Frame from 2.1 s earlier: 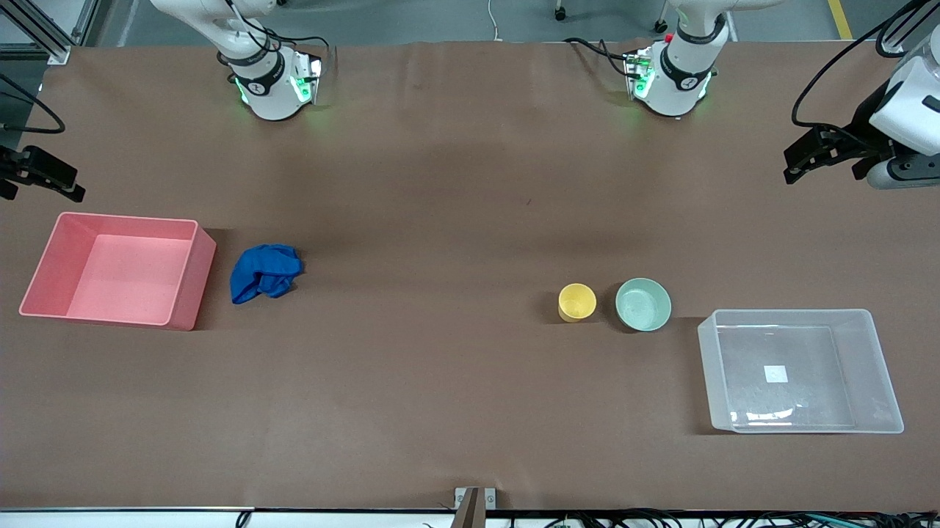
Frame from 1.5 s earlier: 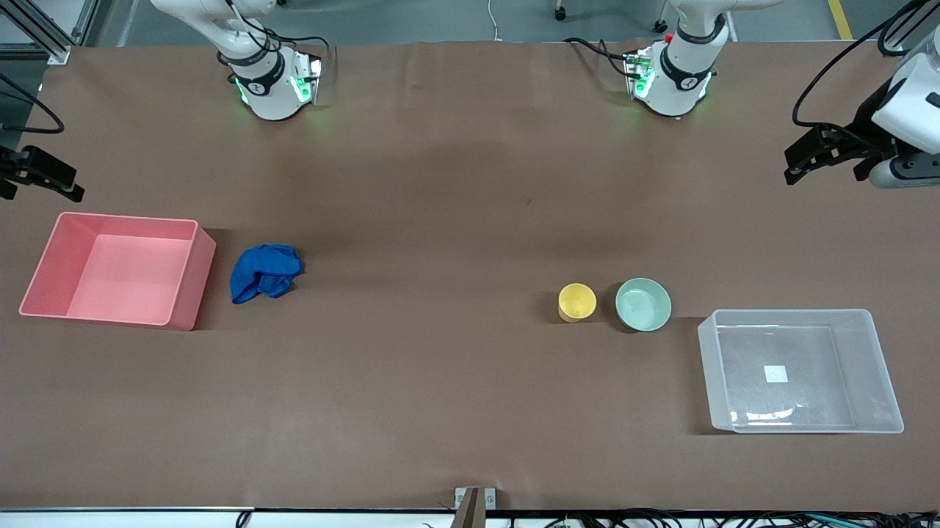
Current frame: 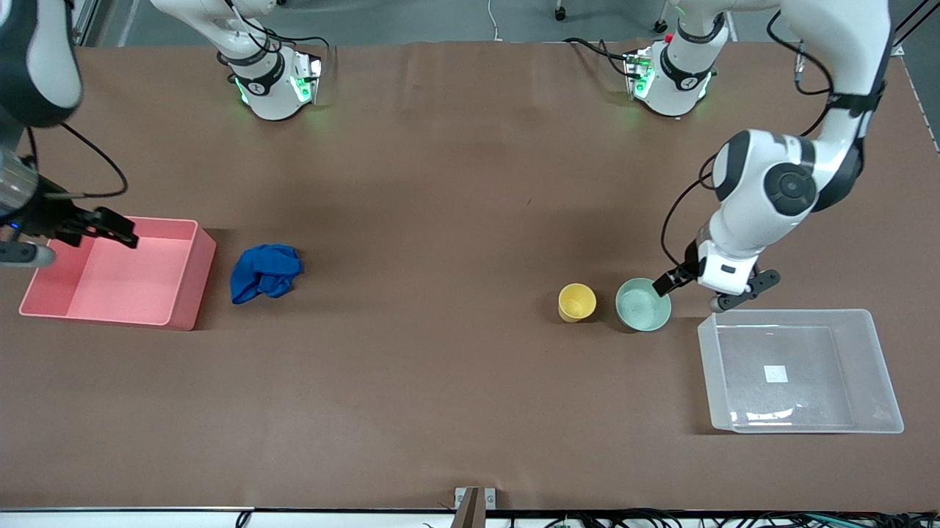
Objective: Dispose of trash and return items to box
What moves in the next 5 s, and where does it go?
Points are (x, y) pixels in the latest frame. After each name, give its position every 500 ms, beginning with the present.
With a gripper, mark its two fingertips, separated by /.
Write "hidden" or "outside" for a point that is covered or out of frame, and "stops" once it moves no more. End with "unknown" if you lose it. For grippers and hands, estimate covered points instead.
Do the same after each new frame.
crumpled blue cloth: (266, 271) (266, 271) (266, 271) (266, 271) (266, 271) (263, 270) (257, 264) (218, 252) (151, 255) (135, 262) (142, 267)
pale green bowl: (643, 304) (643, 304) (668, 314) (710, 331) (751, 349) (767, 365) (757, 365) stops
robot's left gripper: (659, 293)/(693, 275) (645, 300)/(674, 283) (645, 299)/(657, 292) (671, 317)/(672, 316) (770, 346)/(771, 345) (790, 367)/(791, 367) (777, 369)/(779, 369) (771, 376)/(793, 376) (772, 371)/(817, 370) (676, 340)/(718, 327) (585, 311)/(621, 290)
robot's right gripper: (83, 242)/(134, 243) (154, 265)/(197, 265) (210, 279)/(248, 280) (231, 277)/(266, 278) (243, 276)/(277, 276) (258, 268)/(274, 268) (259, 261)/(261, 261) (214, 250)/(216, 250) (142, 253)/(144, 253) (117, 256)/(121, 257) (104, 259)/(133, 264)

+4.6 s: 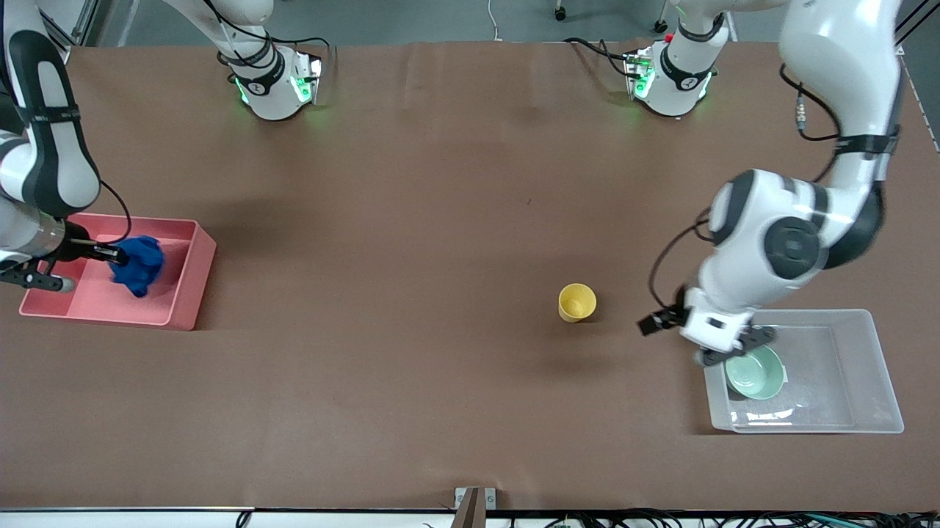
yellow cup: (577, 302) (577, 302) (577, 302) (577, 312) (654, 335) (695, 347) (736, 358) (762, 365) stops
robot's left gripper: (645, 329)/(685, 313) (577, 307)/(611, 286) (575, 301)/(596, 288) (585, 306)/(586, 306) (662, 330)/(663, 329) (777, 342)/(778, 342) (793, 361)/(794, 361) (771, 366)/(780, 365) (783, 368)/(825, 362) (809, 310)/(867, 306) (814, 239)/(876, 235)
robot's right gripper: (120, 260)/(129, 261) (87, 257)/(125, 263) (53, 224)/(104, 228) (45, 193)/(102, 195) (27, 175)/(89, 176) (20, 170)/(86, 171) (25, 171)/(91, 171) (28, 168)/(93, 168) (21, 174)/(87, 175) (25, 181)/(90, 182) (28, 180)/(93, 181)

